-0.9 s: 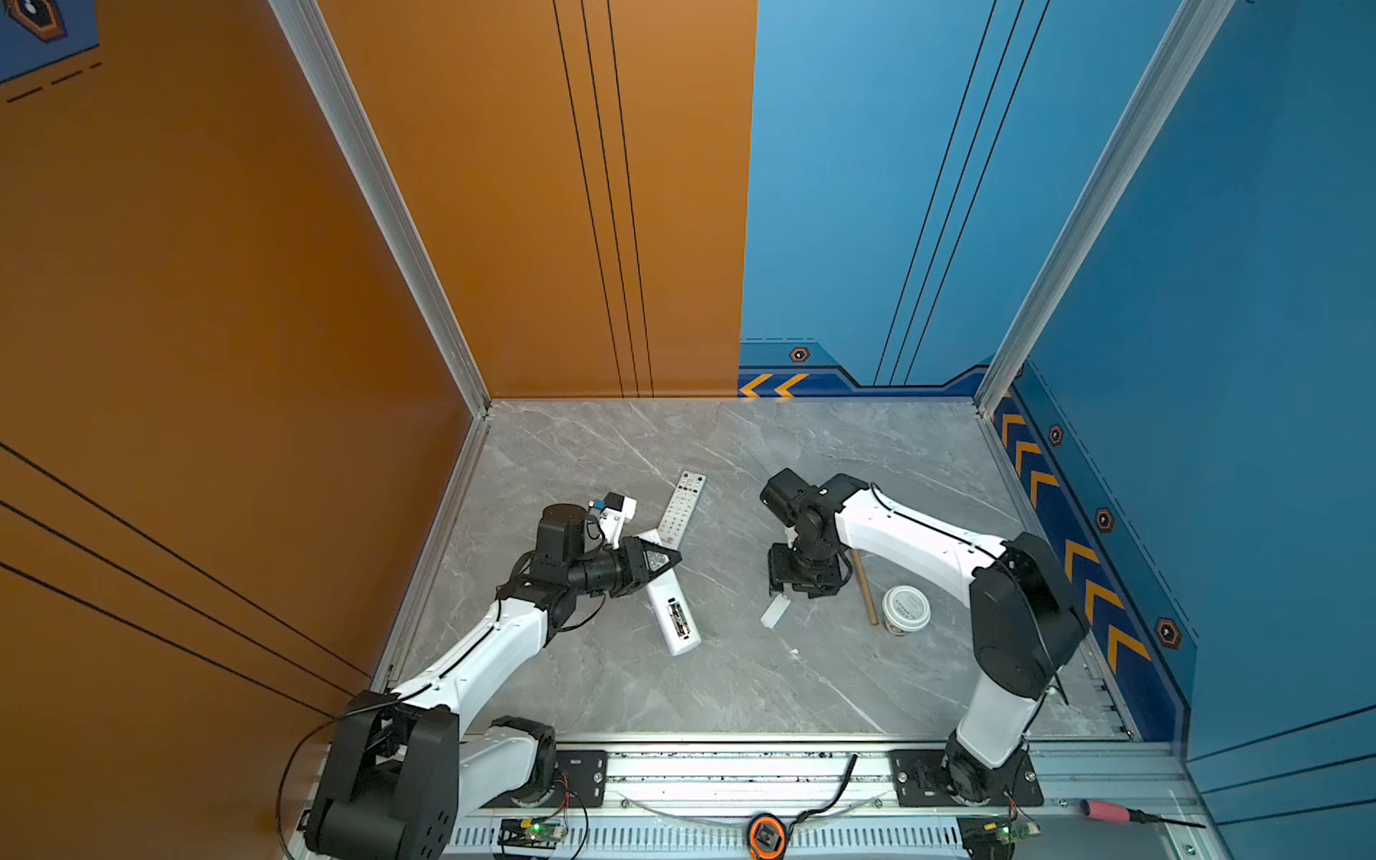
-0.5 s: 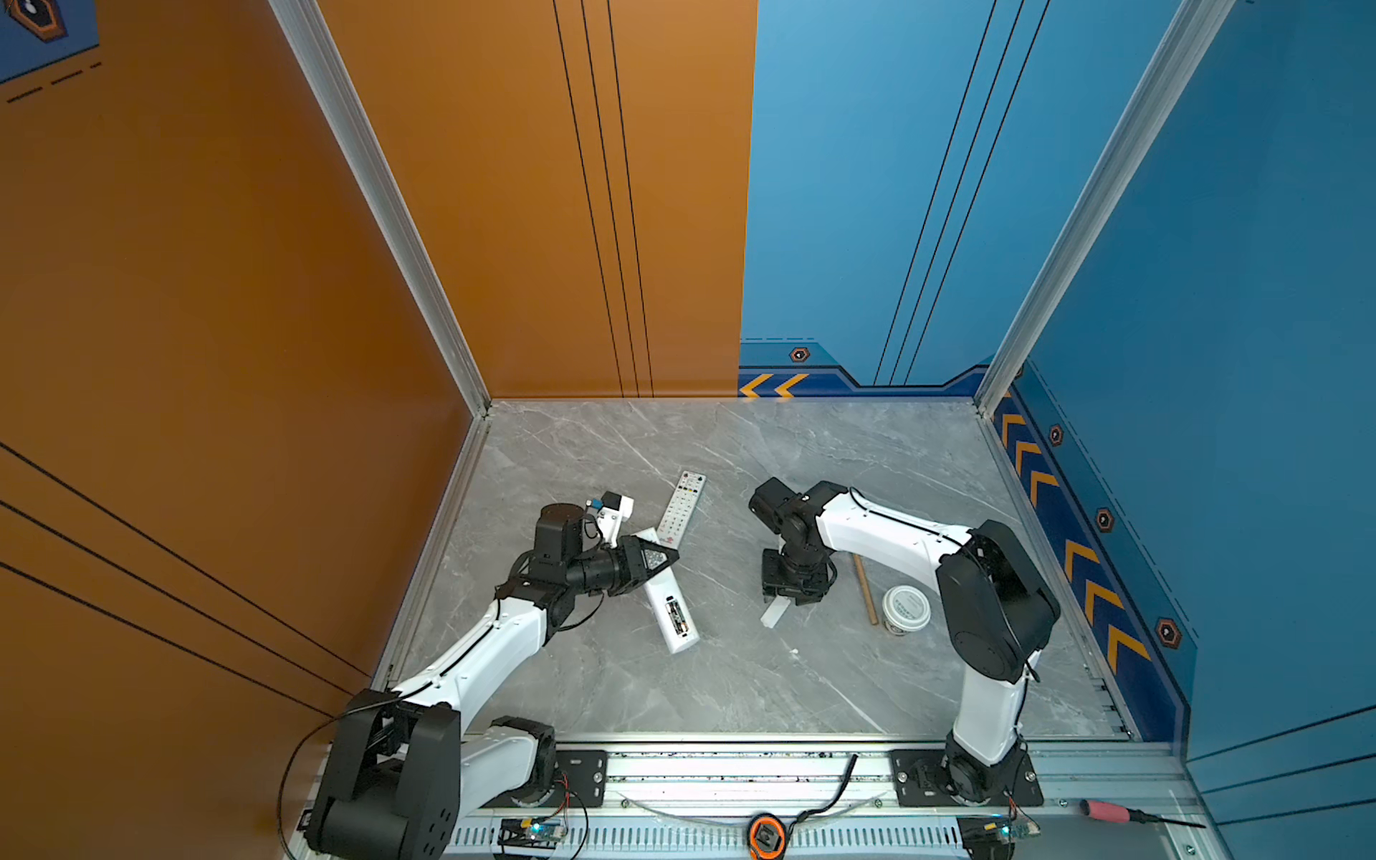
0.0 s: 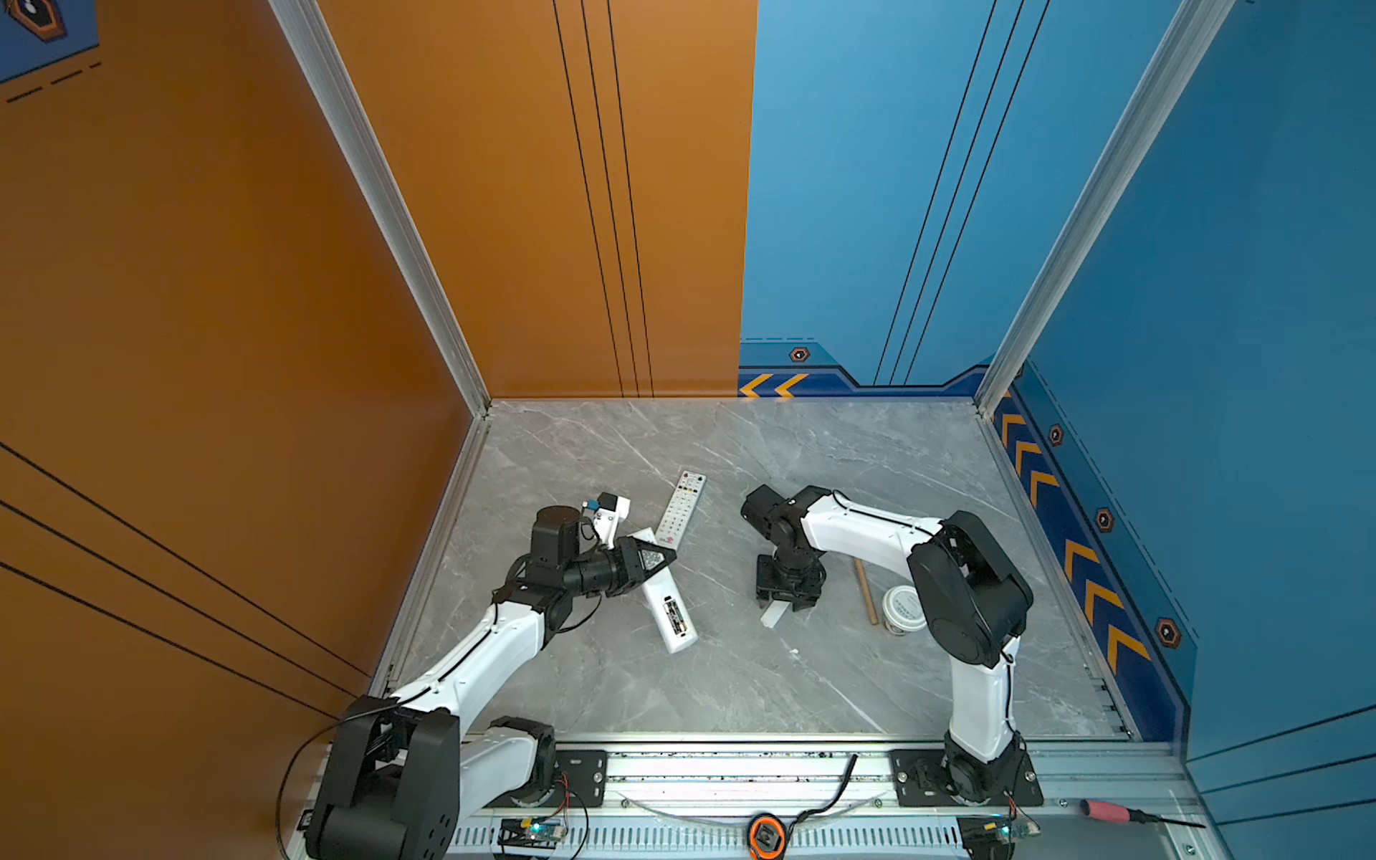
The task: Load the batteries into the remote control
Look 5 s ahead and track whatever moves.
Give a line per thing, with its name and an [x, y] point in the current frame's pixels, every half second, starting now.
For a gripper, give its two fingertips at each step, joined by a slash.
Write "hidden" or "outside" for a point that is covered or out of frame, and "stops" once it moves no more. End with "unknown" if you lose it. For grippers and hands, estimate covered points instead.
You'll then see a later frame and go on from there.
white remote control: [664, 591] [664, 591] [664, 591] [663, 591] [667, 574] [669, 561] stops
small white battery cover: [776, 611] [759, 613] [757, 613] [753, 608] hidden hidden hidden [684, 591] stops
robot's left gripper: [670, 559]/[674, 556] [670, 559]/[674, 556] [670, 559]/[674, 556] [670, 559]/[674, 556] [672, 543]/[675, 540] [674, 527]/[676, 523] stops
robot's right gripper: [764, 605]/[792, 609] [750, 603]/[769, 602] [749, 601]/[761, 599] [745, 601]/[754, 598] [694, 551]/[704, 547] [671, 568]/[680, 562] [675, 565]/[684, 559] [675, 570]/[684, 564] [670, 577]/[690, 563] [680, 562]/[708, 544] [681, 569]/[706, 553]

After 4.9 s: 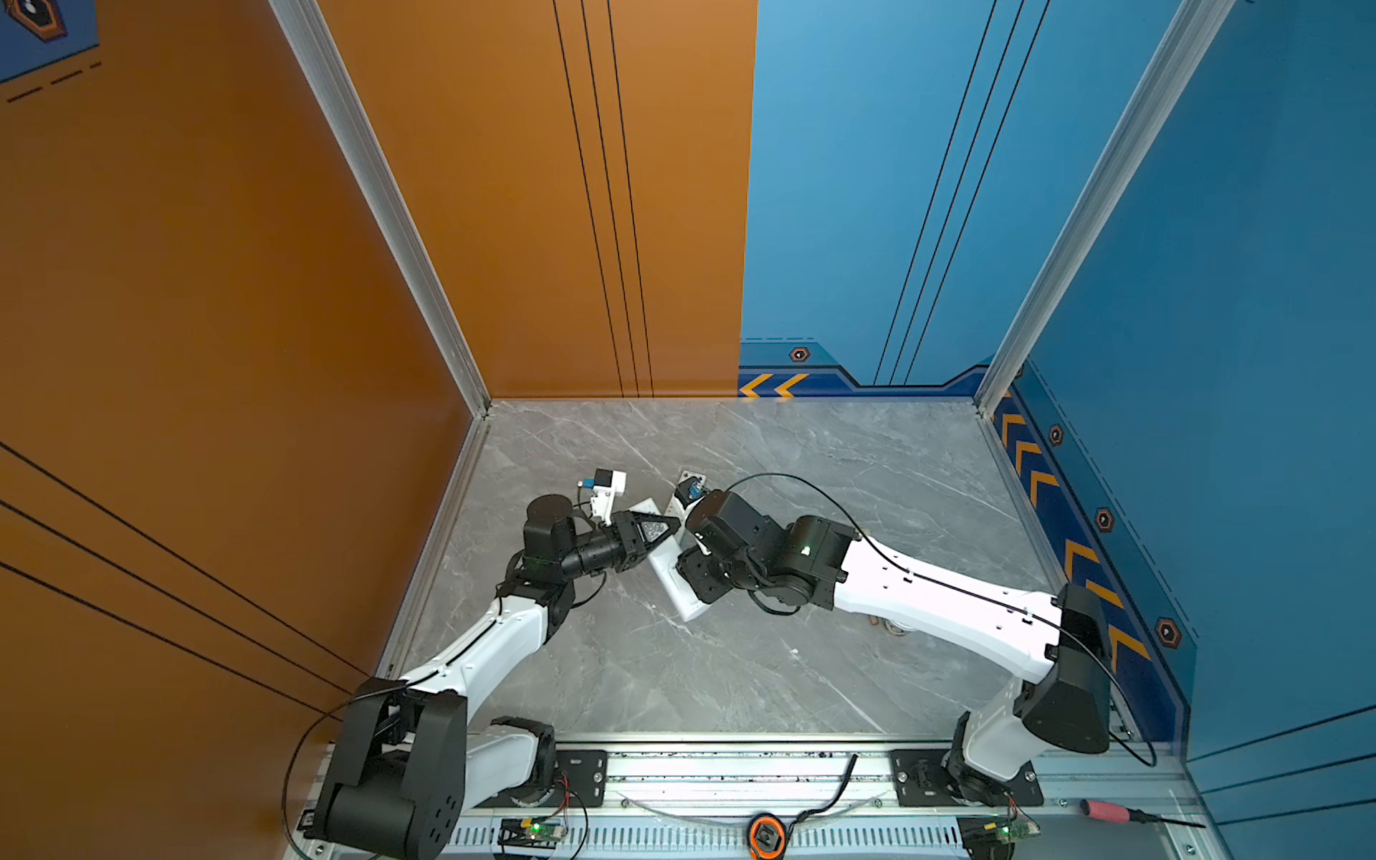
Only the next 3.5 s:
white remote control: [669, 561] [669, 565] [627, 531] [602, 510] hidden [627, 507] stops
robot's left gripper: [676, 527]/[679, 523] [673, 534]/[676, 530] [618, 501]/[627, 499] [613, 475]/[620, 479] [620, 476]/[644, 492] [606, 471]/[658, 484] [517, 530]/[566, 510] [531, 534]/[580, 527]
robot's right gripper: [681, 566]/[707, 550] [688, 566]/[715, 550] [722, 530]/[770, 514] [753, 529]/[801, 520] [767, 528]/[816, 521] [803, 506]/[862, 503] [917, 536]/[973, 553] [886, 524]/[938, 527]

